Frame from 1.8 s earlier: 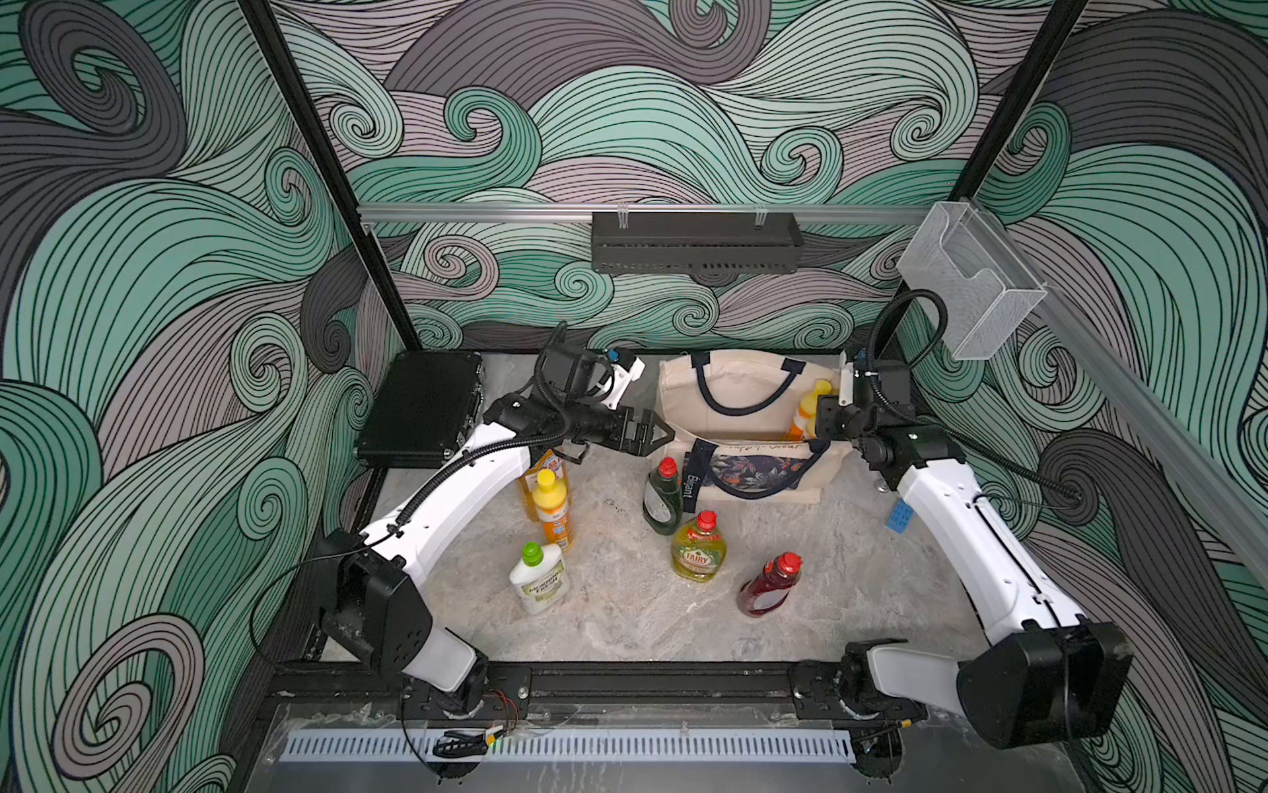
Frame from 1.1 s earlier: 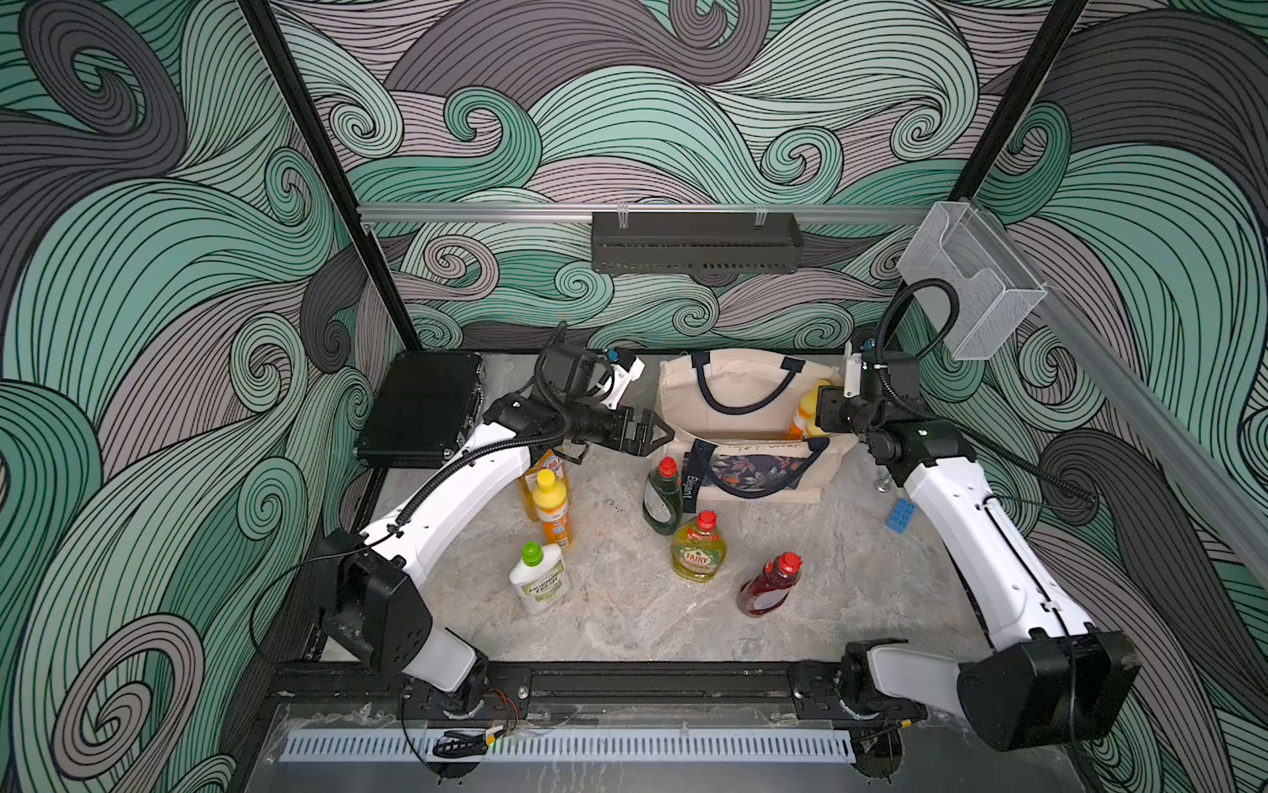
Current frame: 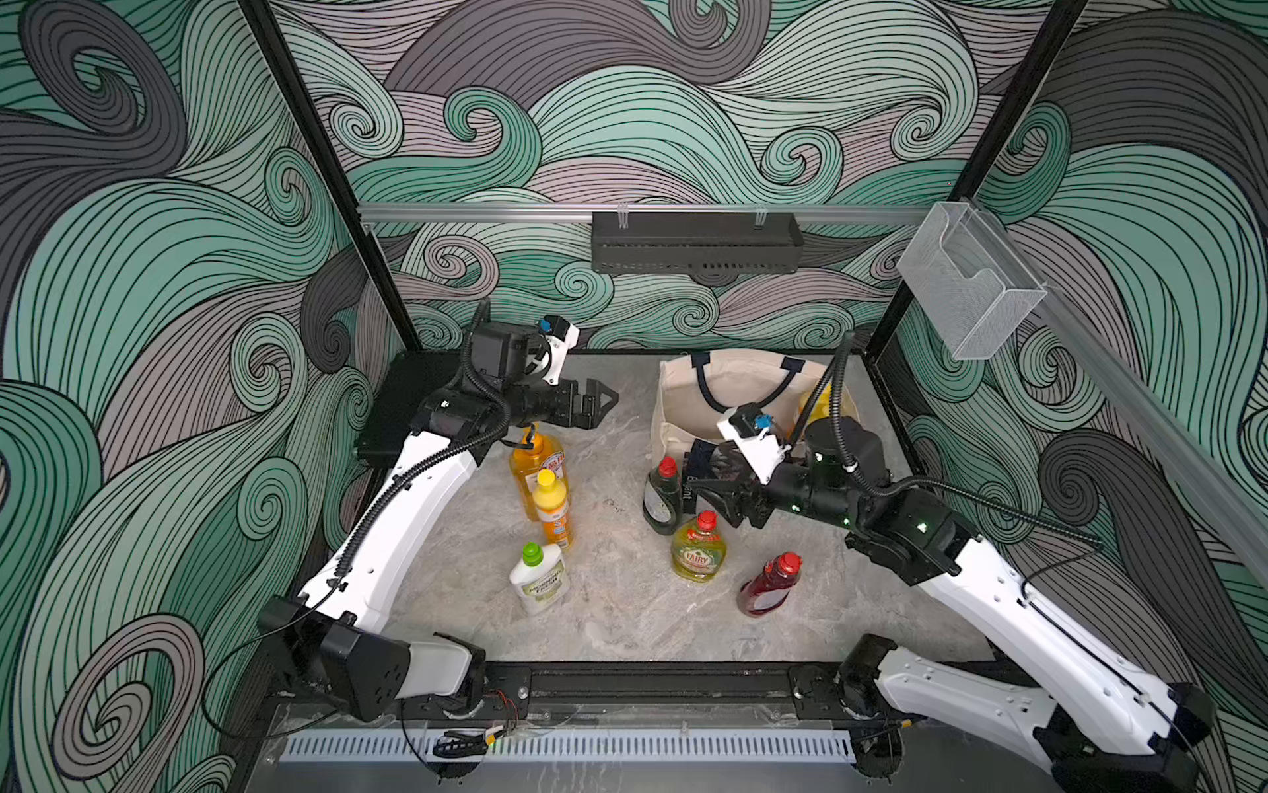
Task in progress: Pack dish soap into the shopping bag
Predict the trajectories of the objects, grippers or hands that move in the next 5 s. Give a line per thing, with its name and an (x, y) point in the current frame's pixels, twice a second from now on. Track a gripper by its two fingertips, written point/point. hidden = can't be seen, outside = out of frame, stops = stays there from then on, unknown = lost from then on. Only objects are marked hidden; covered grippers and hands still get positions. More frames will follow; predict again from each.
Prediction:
orange soap bottle with yellow cap: (553, 508) (553, 508) (553, 508) (553, 508) (553, 508) (553, 508) (553, 508) (553, 508) (553, 508) (563, 508) (596, 511)
left gripper: (620, 395)/(616, 402) (596, 383)/(594, 389) (591, 379)/(589, 385) (586, 376)/(585, 382) stops
right gripper: (684, 494)/(697, 464) (602, 525)/(638, 502) (578, 517)/(612, 497) (554, 509)/(585, 492) (536, 501)/(566, 485) (532, 498)/(561, 481) (529, 496)/(557, 478) (528, 493)/(554, 477) (527, 491)/(551, 477) (538, 494)/(561, 478) (568, 494)/(591, 478)

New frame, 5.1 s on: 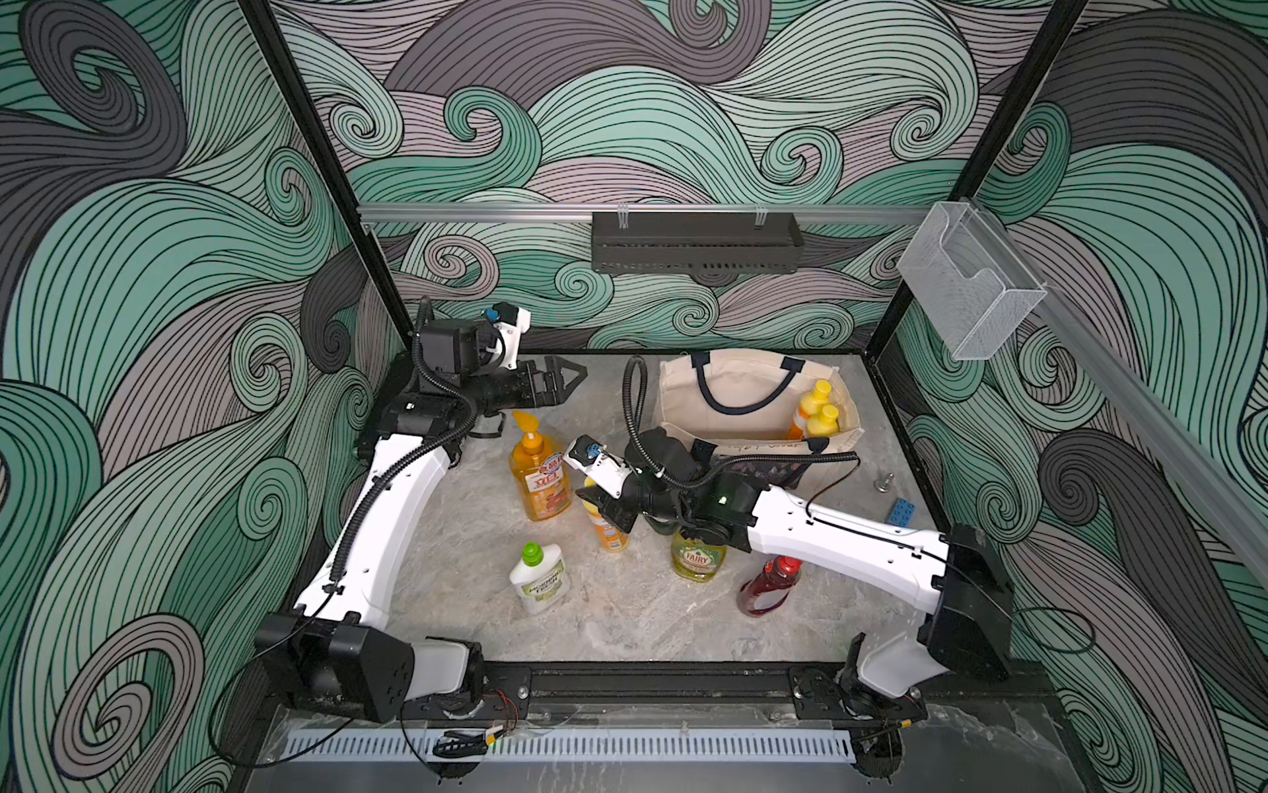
orange soap bottle with yellow cap: (604, 511) (628, 498) (643, 473) (654, 438) (665, 406) (684, 382) (714, 371) (745, 377) (767, 386) (775, 393) (781, 397)
left gripper: (588, 369)/(586, 375) (599, 375)/(597, 381) (607, 380)/(606, 386) (618, 387)/(616, 393) (628, 395)/(626, 401) (638, 400)/(636, 406) (653, 408)/(651, 414) (671, 415)/(667, 421) (681, 415)/(677, 421) stops
right gripper: (575, 494)/(598, 478) (603, 471)/(625, 457) (622, 441)/(644, 427) (635, 403)/(659, 390) (647, 367)/(673, 355) (669, 339)/(694, 328) (702, 323)/(725, 314) (735, 327)/(753, 319) (765, 340)/(777, 331) (777, 351)/(789, 341) (784, 359)/(793, 347)

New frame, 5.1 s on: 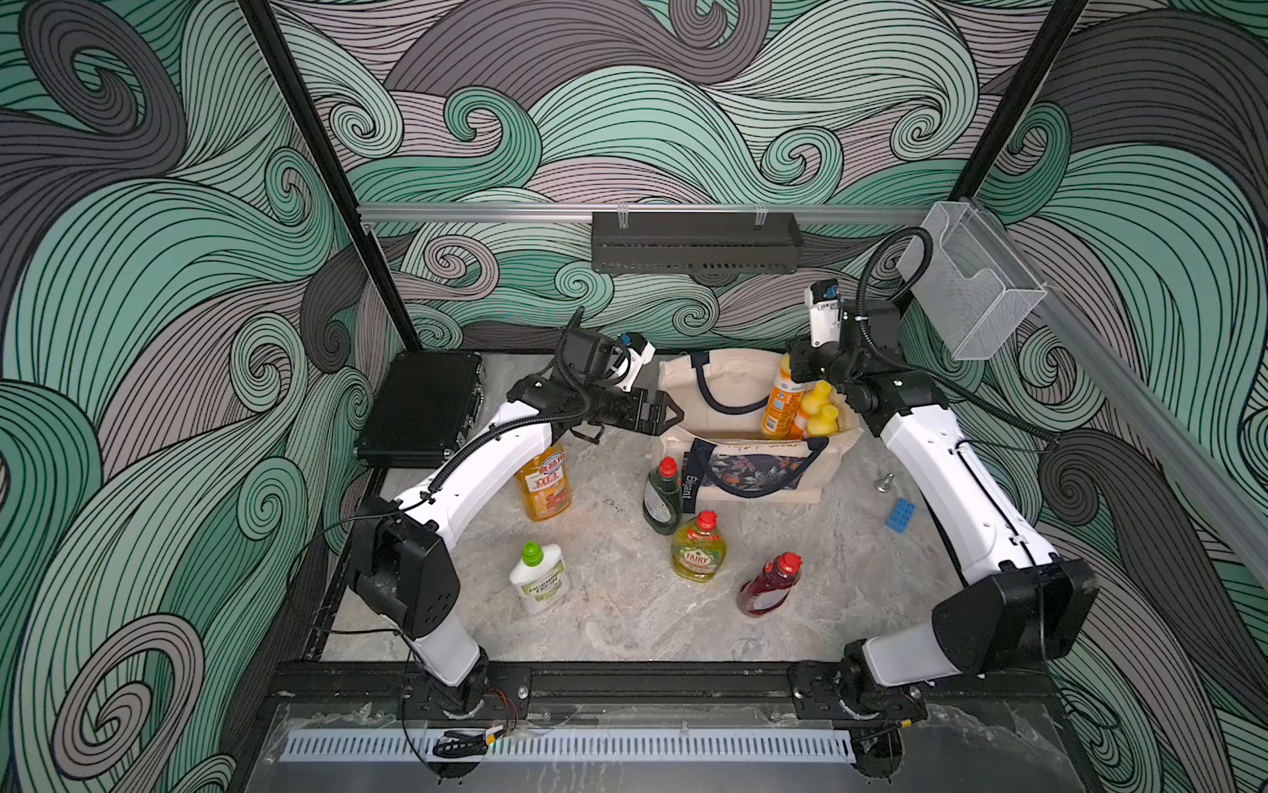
left gripper: (685, 412)/(682, 418) (682, 412)/(678, 420) (678, 414)/(676, 422) (678, 414)/(676, 422) (678, 416)/(676, 422) (679, 418)/(677, 424) (680, 418)/(678, 424) (676, 417)/(672, 423) (636, 397)/(633, 404) (580, 368)/(577, 376) (549, 356)/(547, 364)
right gripper: (787, 361)/(795, 349) (785, 373)/(792, 361) (781, 383)/(789, 371) (778, 392)/(789, 380) (777, 397)/(789, 384) (781, 402)/(785, 381) (788, 398)/(783, 369) (794, 392)/(784, 363) (763, 397)/(766, 376) (714, 407)/(738, 396) (637, 441)/(672, 430)

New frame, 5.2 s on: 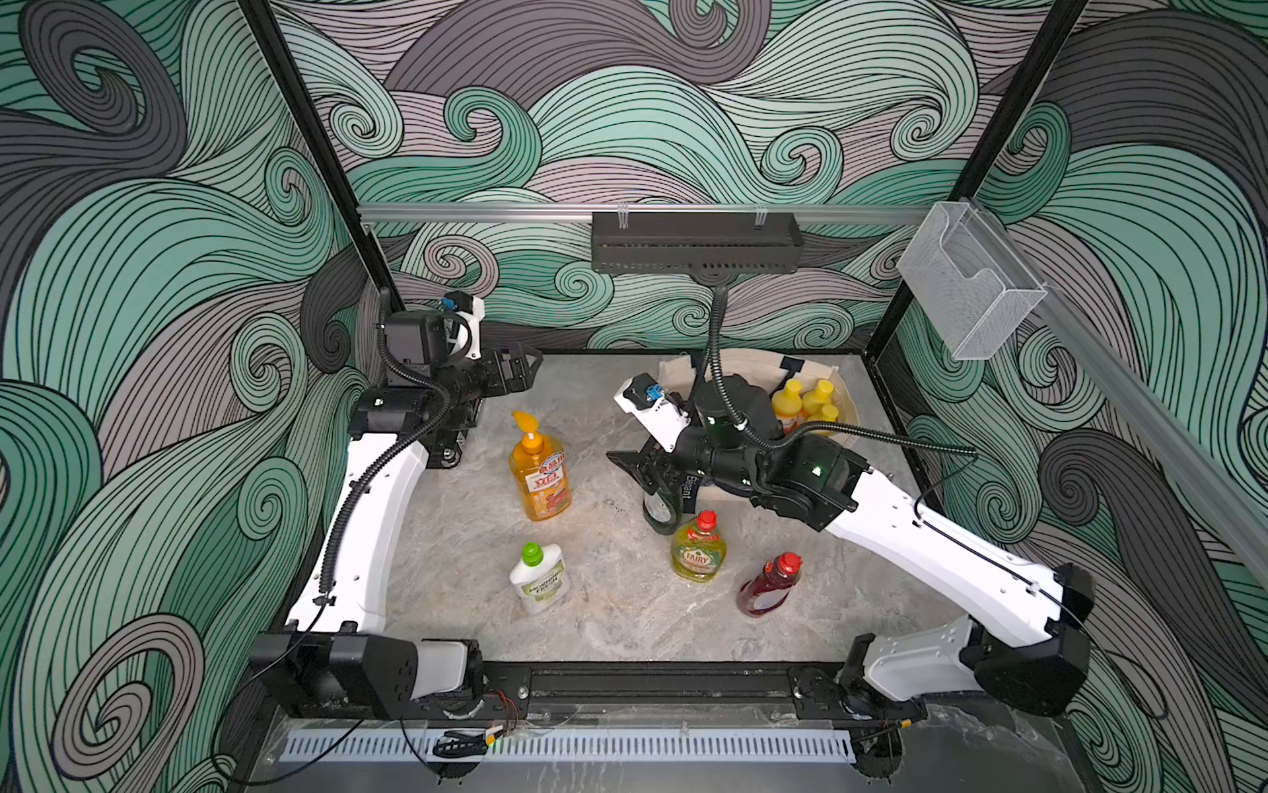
left gripper: (543, 355)/(541, 363) (555, 355)/(551, 363) (584, 357)/(583, 365) (600, 363)/(598, 369) (607, 366)/(605, 373) (610, 368)/(608, 374) (613, 369)/(612, 375) (616, 371)/(614, 377) (616, 371)/(614, 377) (619, 373)/(617, 379) (627, 378)/(625, 384)
right gripper: (606, 456)/(644, 444) (646, 484)/(680, 466) (703, 535)/(725, 513) (695, 531)/(719, 511) stops

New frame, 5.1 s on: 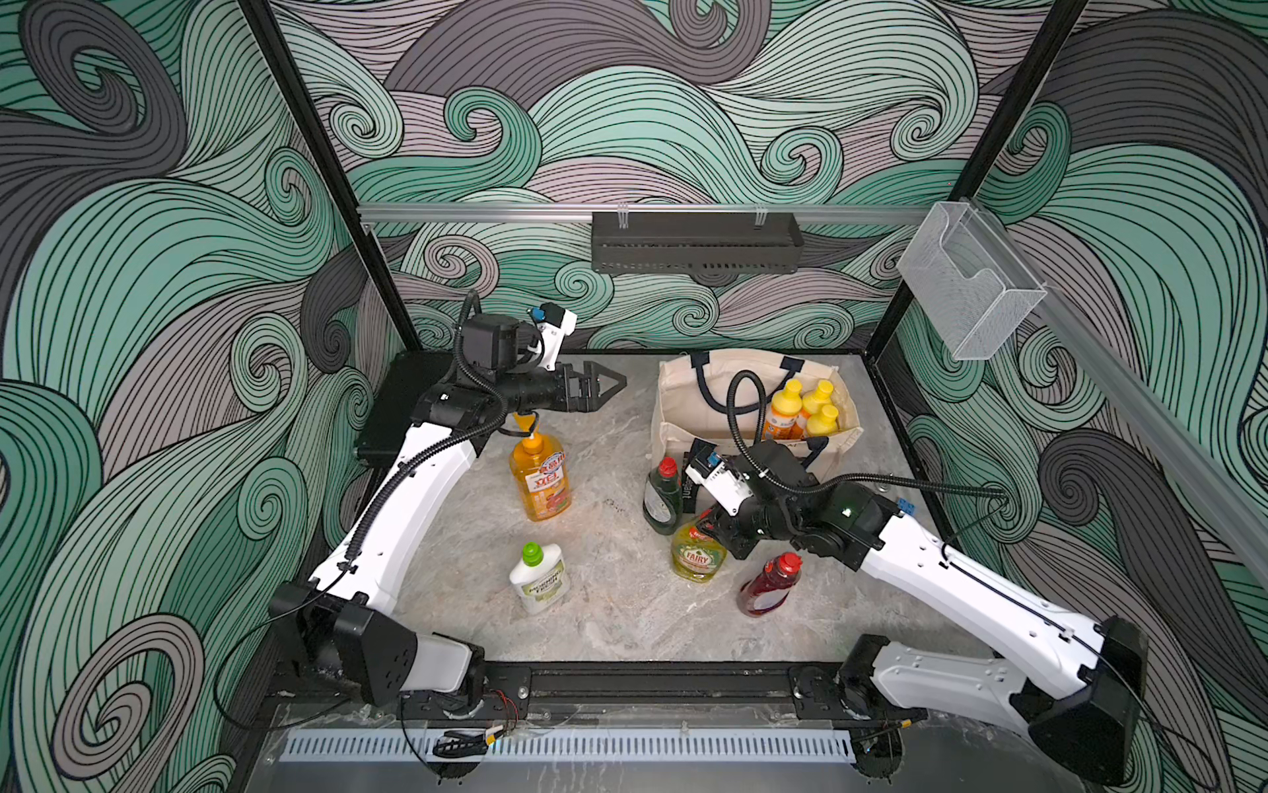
yellow-green soap bottle with red cap: (699, 549) (706, 538) (709, 507) (707, 481) (707, 460) (711, 441) (721, 422) (741, 398) (761, 392) (771, 400) (776, 410)
left gripper: (628, 379)/(626, 385) (652, 399)/(648, 405) (664, 407)/(661, 413) (668, 410)/(665, 416) (670, 413)/(666, 419) (670, 416)/(668, 422) (670, 416)/(668, 422) (677, 421)/(673, 427) (684, 422)/(680, 429) stops
right gripper: (697, 525)/(713, 513) (704, 514)/(721, 502) (707, 483)/(726, 471) (706, 456)/(727, 444) (707, 433)/(728, 421) (711, 414)/(731, 400) (717, 393)/(739, 379) (741, 368)/(761, 357) (760, 360)/(778, 351) (769, 368)/(786, 358) (773, 379)/(790, 369)

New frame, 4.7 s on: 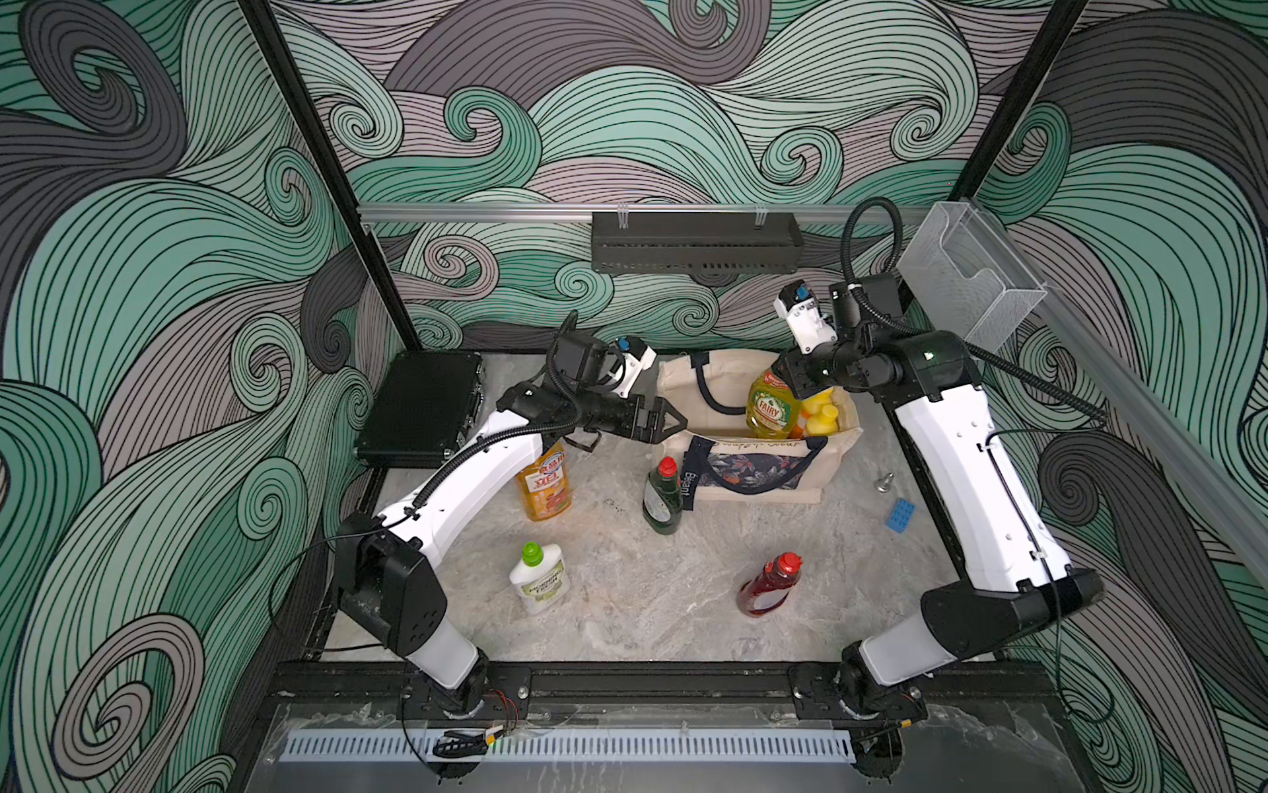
yellow-green soap bottle with red cap: (775, 402) (776, 414) (779, 426) (779, 434) (777, 440) hidden hidden hidden (771, 446) stops
left gripper: (688, 420)/(684, 426) (689, 422)/(685, 428) (691, 424)/(687, 430) (691, 424)/(688, 432) (691, 424)/(688, 432) (691, 426)/(688, 432) (691, 426)/(688, 432) (691, 426)/(688, 432) (691, 426)/(688, 432) (683, 428)/(679, 436) (656, 406)/(654, 414)
right gripper: (773, 371)/(789, 361) (773, 383)/(790, 373) (778, 396)/(796, 386) (777, 410)/(795, 398) (777, 420)/(795, 408) (779, 428)/(796, 414) (783, 429)/(796, 412) (786, 427)/(795, 405) (790, 425)/(795, 398) (773, 424)/(782, 402) (731, 457)/(758, 442)

